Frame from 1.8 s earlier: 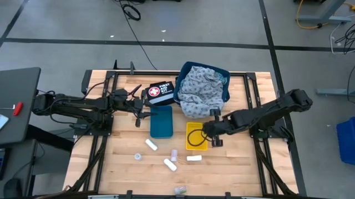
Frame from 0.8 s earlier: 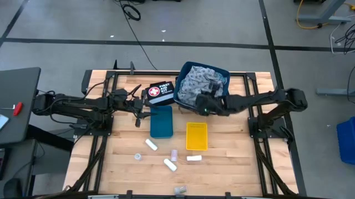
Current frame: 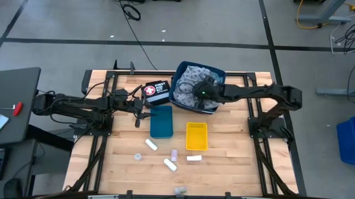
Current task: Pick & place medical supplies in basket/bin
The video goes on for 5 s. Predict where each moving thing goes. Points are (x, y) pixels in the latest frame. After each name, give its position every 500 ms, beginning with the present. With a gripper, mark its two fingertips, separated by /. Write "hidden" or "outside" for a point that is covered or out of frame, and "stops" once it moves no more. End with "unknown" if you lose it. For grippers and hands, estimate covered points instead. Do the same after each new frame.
dark blue basket: (197, 87) (200, 89) (202, 90) (210, 91) (215, 91) stops
grey patterned gown: (197, 88) (199, 89) (202, 91) (210, 91) (215, 91) stops
robot's left gripper: (159, 109)/(158, 115) (159, 109)/(158, 115) (159, 109)/(158, 114) (159, 109)/(158, 114) (159, 109)/(158, 114) (158, 115)/(157, 120) (158, 120)/(156, 128) (157, 122)/(154, 132) stops
robot's right gripper: (196, 90)/(196, 90) (198, 90)/(198, 89) (211, 98)/(211, 98) (229, 102)/(229, 102) (227, 97)/(227, 97) (206, 108)/(206, 108) (202, 123)/(202, 120) (201, 134)/(200, 125) (196, 150)/(195, 141) (196, 163)/(195, 154) (197, 165)/(196, 156)

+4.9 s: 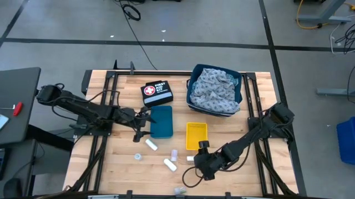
white gauze roll: (194, 158) (194, 158) (194, 161) (192, 165) (197, 140) hidden hidden (195, 134) stops
white gauze roll: (151, 144) (151, 144) (151, 144) (151, 144) (151, 144) (151, 144) (151, 144) (151, 144) (152, 144) (153, 144) (159, 145)
robot's left gripper: (157, 123)/(155, 134) (157, 123)/(155, 134) (158, 124)/(155, 134) (158, 124)/(156, 134) (158, 125)/(155, 136) (157, 126)/(154, 136) (155, 132)/(150, 142) (153, 140)/(148, 149) (155, 144)/(150, 152) (155, 142)/(153, 147) (159, 144)/(158, 146)
robot's right gripper: (197, 165)/(196, 156) (196, 162)/(196, 154) (196, 163)/(195, 159) (195, 166)/(194, 164) (202, 137)/(202, 136) (200, 133)/(200, 132) (198, 136)/(198, 128) (197, 140)/(197, 132) (197, 141)/(197, 133) stops

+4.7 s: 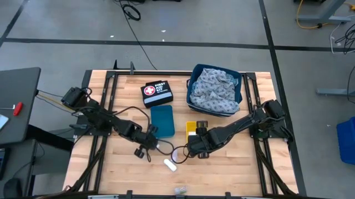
white gauze roll: (154, 144) (162, 146) (172, 145) (183, 141) (195, 134) (196, 137) (197, 140) stops
pale purple roll: (174, 155) (174, 155) (174, 155) (174, 155) (174, 155) (174, 155) (174, 155) (174, 155) (174, 155) (175, 151) (176, 146)
robot's left gripper: (156, 144)/(155, 145) (165, 146)/(164, 147) (174, 148)/(173, 149) (187, 142)/(186, 144) (197, 135)/(197, 137) (197, 133)/(194, 141) (189, 137)/(184, 146) (170, 134)/(165, 145) (159, 131)/(156, 142) stops
robot's right gripper: (197, 141)/(197, 134) (194, 145)/(194, 137) (186, 156)/(185, 149) (183, 167)/(182, 160) (182, 167)/(181, 160) (183, 168)/(182, 161) (188, 175)/(187, 168) (183, 169)/(182, 163) (175, 169)/(173, 159) (172, 170)/(170, 161) (173, 170)/(171, 161)

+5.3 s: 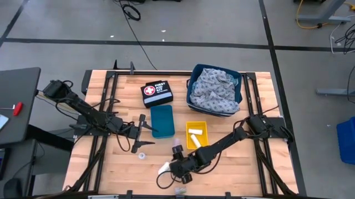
white gauze roll: (164, 169) (164, 169) (164, 169) (163, 170) (168, 164) (181, 148) (189, 140) (196, 135) stops
robot's left gripper: (158, 131)/(155, 143) (158, 131)/(155, 143) (158, 131)/(155, 142) (158, 131)/(155, 143) (158, 133)/(155, 144) (157, 134)/(154, 146) (157, 134)/(154, 146) (158, 133)/(155, 145) (159, 127)/(157, 138) (151, 136)/(149, 147) (142, 148)/(138, 158)
robot's right gripper: (174, 169)/(172, 160) (168, 171)/(164, 161) (167, 172)/(164, 164) (166, 169)/(166, 168) (162, 176)/(161, 175) (179, 152)/(179, 151) (194, 133)/(194, 132) (194, 137)/(195, 130) (191, 141)/(191, 132) stops

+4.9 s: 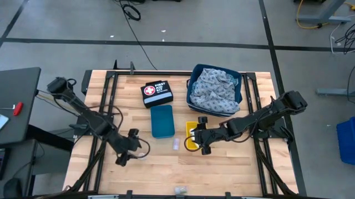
white tape roll: (142, 156) (142, 156) (142, 156) (143, 155) (146, 149) (151, 139) (157, 127) (158, 124) stops
robot's left gripper: (142, 148)/(138, 158) (144, 151)/(140, 162) (147, 151)/(143, 161) (146, 153)/(144, 159) (152, 148)/(150, 153) (155, 134)/(156, 139) (160, 124)/(160, 129) (161, 120)/(160, 131) (166, 128)/(162, 140) (170, 139)/(164, 149) (178, 144)/(170, 149)
robot's right gripper: (192, 140)/(191, 131) (192, 140)/(191, 131) (192, 140)/(191, 131) (192, 140)/(191, 131) (191, 140)/(191, 131) (191, 140)/(191, 131) (190, 141)/(189, 132) (190, 143)/(189, 134) (185, 146)/(183, 137) (188, 147)/(186, 139) (191, 149)/(189, 140)

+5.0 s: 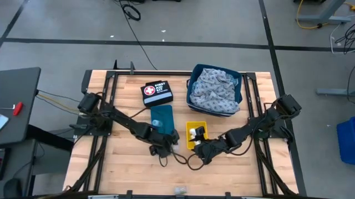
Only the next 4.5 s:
pale purple roll: (176, 144) hidden hidden hidden (172, 131) hidden hidden hidden hidden hidden
robot's left gripper: (178, 144)/(170, 149) (182, 141)/(174, 146) (177, 146)/(172, 148) (177, 147)/(173, 150) (173, 134)/(171, 138) (166, 120)/(164, 125) (164, 121)/(161, 131) (168, 126)/(165, 138) (171, 127)/(167, 139) (170, 128)/(167, 140)
robot's right gripper: (191, 149)/(189, 140) (192, 149)/(190, 140) (192, 149)/(190, 140) (192, 150)/(190, 141) (192, 150)/(190, 142) (192, 152)/(190, 143) (192, 154)/(190, 145) (193, 178)/(190, 169) (188, 192)/(185, 182) (188, 193)/(185, 184)

